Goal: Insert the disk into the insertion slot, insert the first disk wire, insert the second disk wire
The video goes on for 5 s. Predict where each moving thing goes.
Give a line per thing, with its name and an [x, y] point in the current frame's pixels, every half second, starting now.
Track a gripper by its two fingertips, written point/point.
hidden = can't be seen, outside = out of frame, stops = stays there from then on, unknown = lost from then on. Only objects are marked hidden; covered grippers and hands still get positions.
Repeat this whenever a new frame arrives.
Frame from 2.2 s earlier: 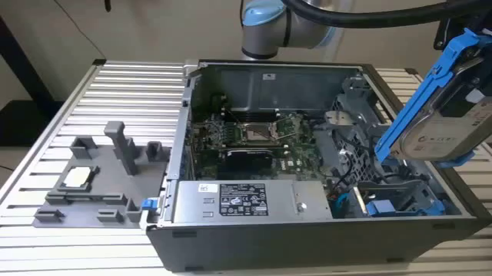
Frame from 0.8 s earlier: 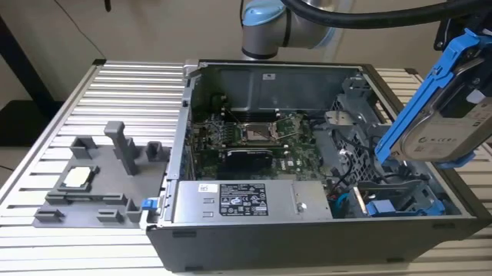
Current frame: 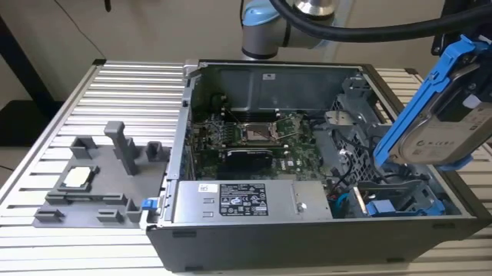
hard disk in blue caddy: [459, 113] [456, 117] [452, 120] [449, 123] [446, 127] [443, 131] [440, 135] [436, 139] [433, 143] [431, 147] [429, 151]
gripper: [433, 105]/[447, 119] [430, 109]/[444, 123] [428, 112]/[441, 126] [425, 116]/[438, 130] [422, 120]/[434, 134] [420, 123]/[432, 137] [417, 126]/[429, 140] [413, 130]/[424, 144] [410, 134]/[421, 148] [409, 138]/[420, 151] [409, 141]/[419, 155]

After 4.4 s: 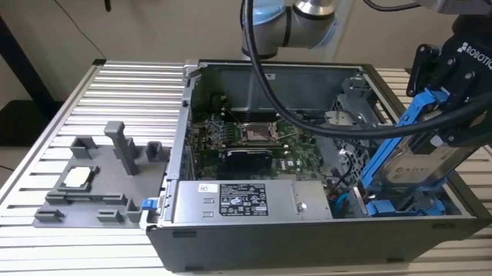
hard disk in blue caddy: [431, 146] [429, 150] [427, 154] [426, 157] [424, 160] [423, 162] [422, 164] [419, 168] [416, 172] [413, 176] [412, 176]
gripper: [409, 137]/[420, 151] [409, 140]/[419, 154] [408, 144]/[418, 157] [406, 147]/[416, 160] [404, 150]/[414, 163] [403, 152]/[413, 166] [403, 154]/[413, 167] [401, 157]/[410, 171] [397, 161]/[406, 175] [394, 165]/[403, 178] [392, 165]/[401, 178]

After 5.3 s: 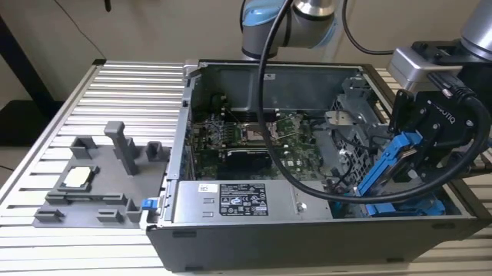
hard disk in blue caddy: [411, 176] [401, 190] [391, 203] [384, 212] stops
gripper: [392, 165]/[400, 178] [391, 164]/[401, 179] [390, 161]/[404, 182] [390, 161]/[404, 182] [391, 160]/[405, 181] [395, 154]/[410, 175] [397, 152]/[412, 173] [400, 149]/[415, 170] [400, 146]/[415, 167] [400, 143]/[415, 164] [401, 142]/[416, 162]

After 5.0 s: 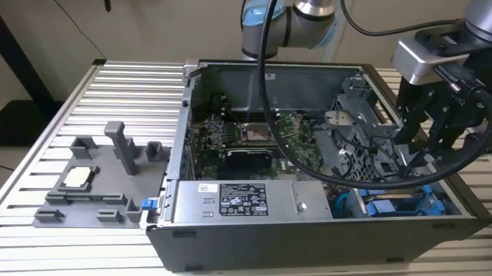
gripper: [401, 142]/[416, 162] [402, 141]/[418, 161] [405, 139]/[422, 159] [407, 139]/[424, 159] [406, 138]/[424, 158] [405, 138]/[424, 157] [407, 137]/[427, 156] [408, 138]/[426, 156] [412, 143]/[423, 154] [413, 146]/[425, 156] [416, 148]/[422, 155]

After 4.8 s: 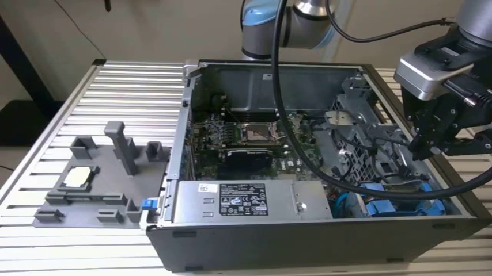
gripper: [416, 148]/[422, 155] [416, 149]/[422, 154] [416, 149]/[422, 154] [415, 150]/[420, 155] [413, 152]/[418, 156] [413, 154]/[418, 159] [412, 156]/[417, 161] [412, 158]/[417, 163] [411, 161]/[415, 166] [410, 163]/[414, 168] [409, 165]/[413, 170]

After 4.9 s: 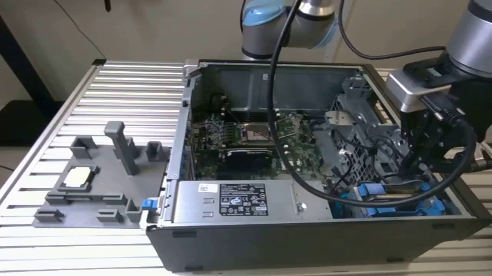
gripper: [409, 165]/[413, 170] [408, 167]/[412, 172] [408, 169]/[412, 174] [408, 170]/[411, 175] [408, 170]/[412, 175] [407, 170]/[411, 175] [401, 171]/[405, 176] stops

